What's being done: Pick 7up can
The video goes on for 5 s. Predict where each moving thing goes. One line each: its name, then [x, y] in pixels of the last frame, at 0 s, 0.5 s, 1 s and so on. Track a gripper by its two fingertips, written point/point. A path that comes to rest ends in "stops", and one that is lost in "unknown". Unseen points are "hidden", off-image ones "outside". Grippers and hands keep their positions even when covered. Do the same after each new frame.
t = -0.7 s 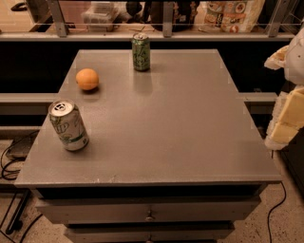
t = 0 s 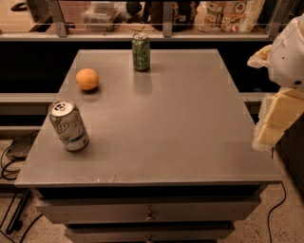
robot gripper: [260, 146]/[250, 63] [223, 152]/[212, 67] [187, 157]/[173, 72] [151, 166]/[139, 82] [120, 177]/[108, 92] [97, 183]/[85, 100] [87, 180]/[76, 99] [92, 177]/[84, 96] [104, 165]/[99, 85] [99, 152]/[95, 77] [92, 149]/[88, 80]

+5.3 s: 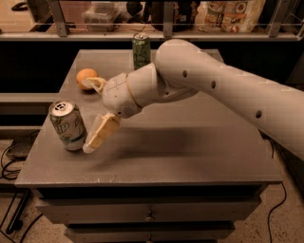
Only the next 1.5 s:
7up can: [69, 125] [65, 121] [62, 116] [60, 113]
robot gripper: [87, 149]/[84, 83] [77, 141]/[76, 86] [66, 133]/[67, 90] [59, 127]/[62, 93]

